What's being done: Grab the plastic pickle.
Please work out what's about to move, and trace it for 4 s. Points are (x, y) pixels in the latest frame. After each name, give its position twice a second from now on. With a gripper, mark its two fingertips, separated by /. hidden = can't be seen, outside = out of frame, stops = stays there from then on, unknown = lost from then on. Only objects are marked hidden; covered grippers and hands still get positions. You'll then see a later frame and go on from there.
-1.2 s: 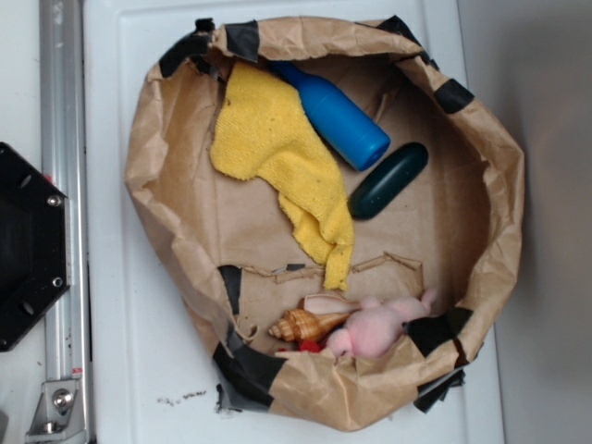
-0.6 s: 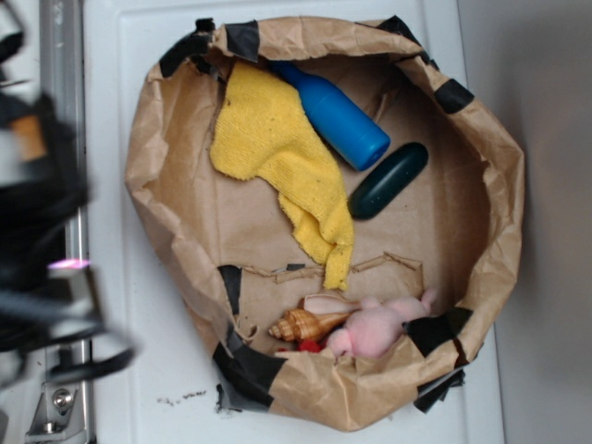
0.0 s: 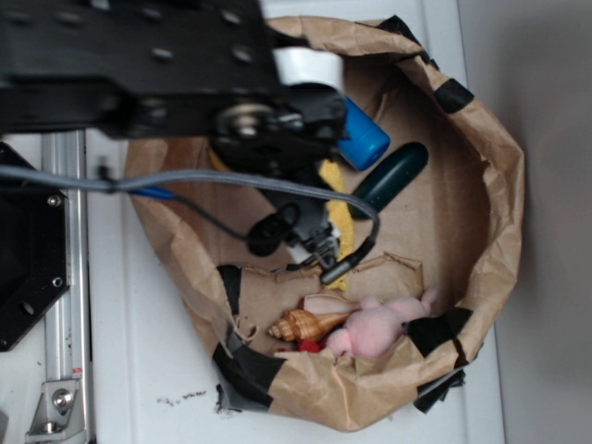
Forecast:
black robot gripper: (305, 252)/(246, 111) (382, 263)/(329, 125) (393, 257)/(356, 125) (395, 245)/(369, 121) (400, 227)/(375, 109) (390, 221)/(371, 125) (380, 214)/(368, 140) (370, 208)/(365, 156) (338, 227)/(328, 176)

